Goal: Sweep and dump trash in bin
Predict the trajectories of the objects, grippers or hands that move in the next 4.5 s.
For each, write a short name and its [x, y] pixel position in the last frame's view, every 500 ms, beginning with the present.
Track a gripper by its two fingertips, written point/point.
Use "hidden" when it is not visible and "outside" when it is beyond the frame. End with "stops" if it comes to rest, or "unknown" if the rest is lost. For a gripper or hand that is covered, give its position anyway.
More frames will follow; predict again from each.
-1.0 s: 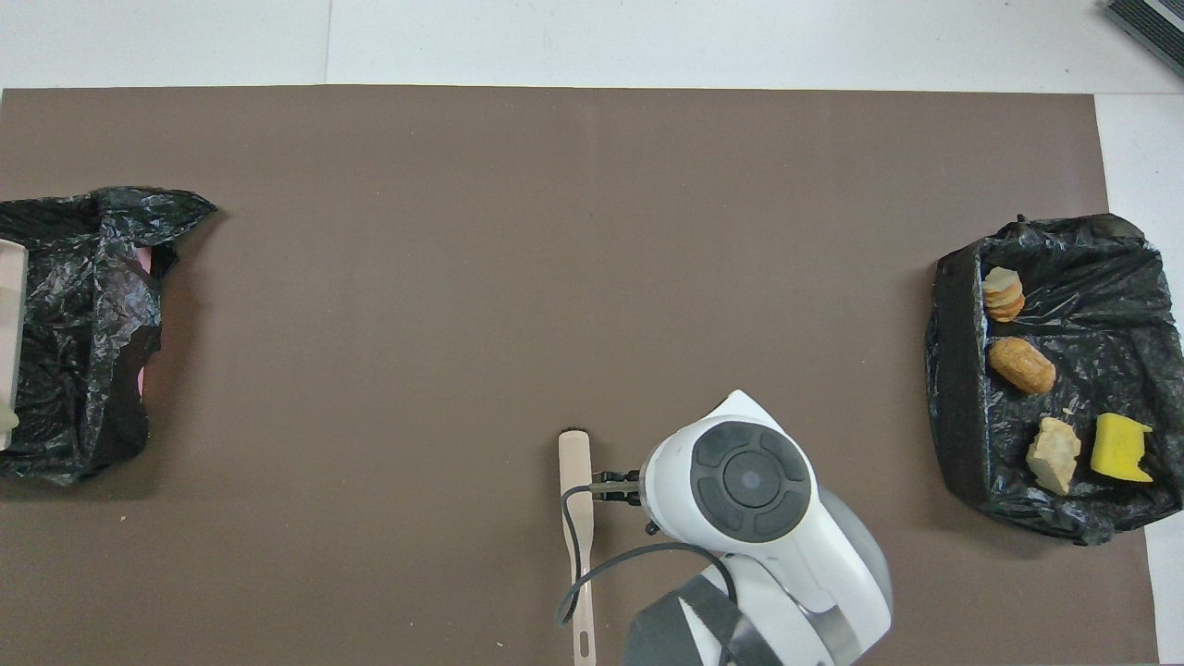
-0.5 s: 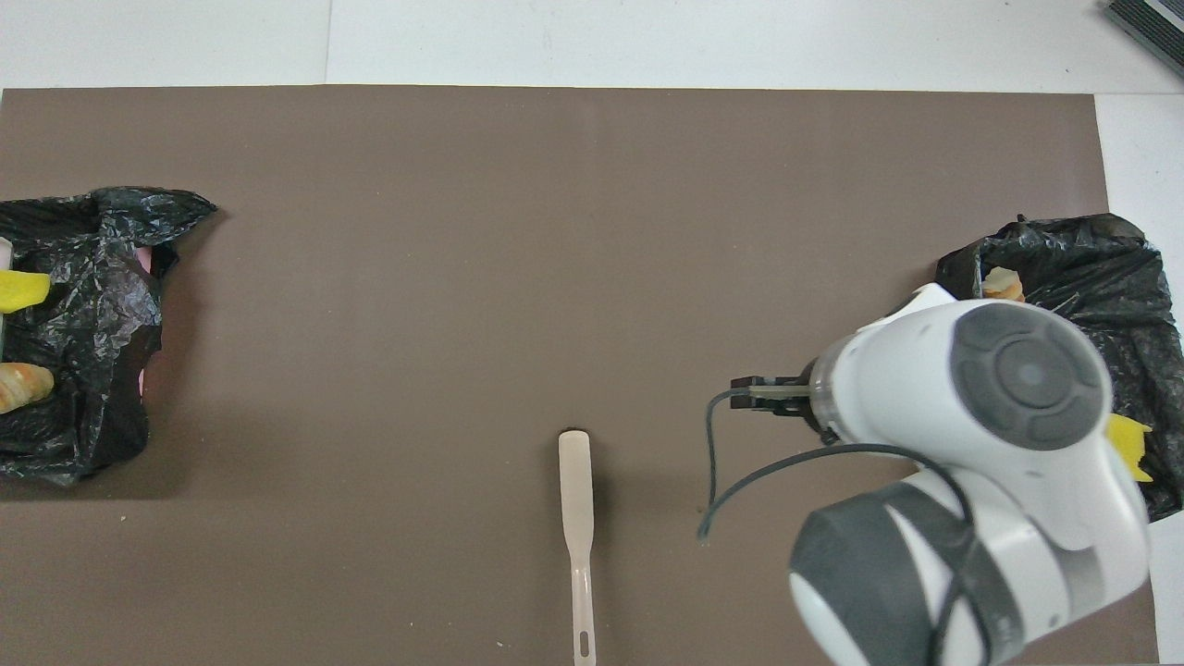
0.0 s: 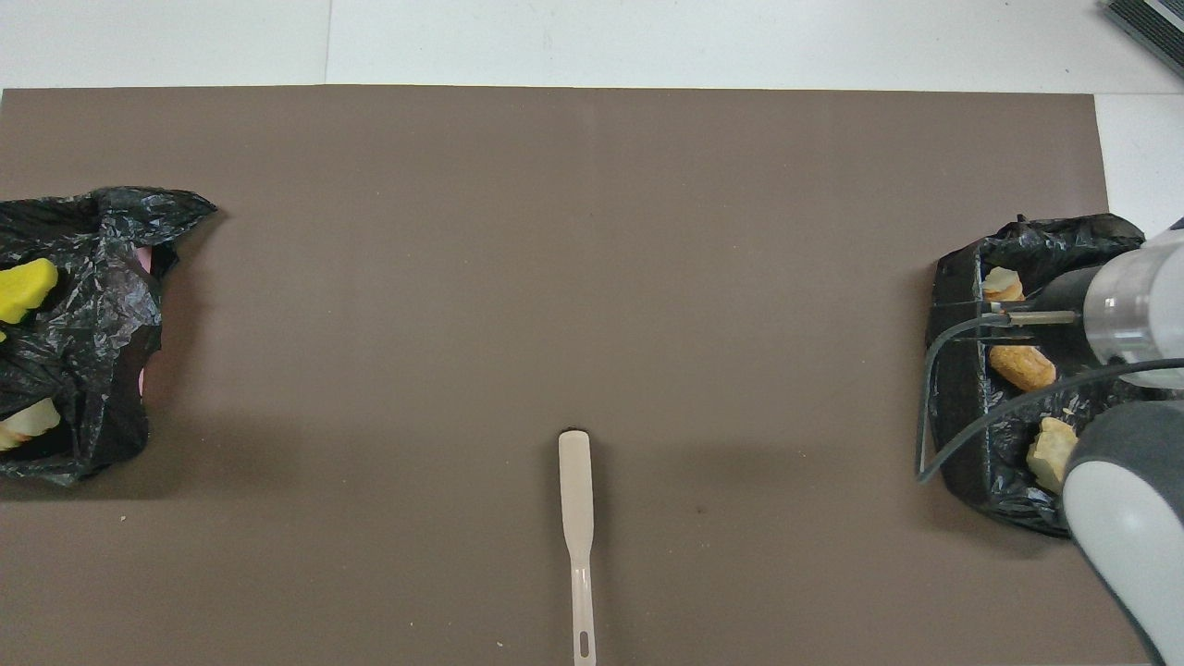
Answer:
beige dustpan: hidden [4, 329] [38, 258] [168, 208] [359, 219] [517, 253] [583, 276] stops
robot's left gripper: outside outside outside [53, 289]/[23, 270] [337, 305]/[307, 299] [553, 339]/[528, 337] [589, 346]/[556, 345] [546, 312]/[474, 318] [377, 260]/[297, 263] [192, 297]/[95, 292]
robot's right gripper: [1032, 329]/[939, 325] [1145, 297]/[1036, 304] [1154, 302]/[1044, 309] [1151, 301]/[1040, 309] [1154, 301]/[1043, 309] [1158, 302]/[1047, 308] [1179, 307]/[1068, 310] stops

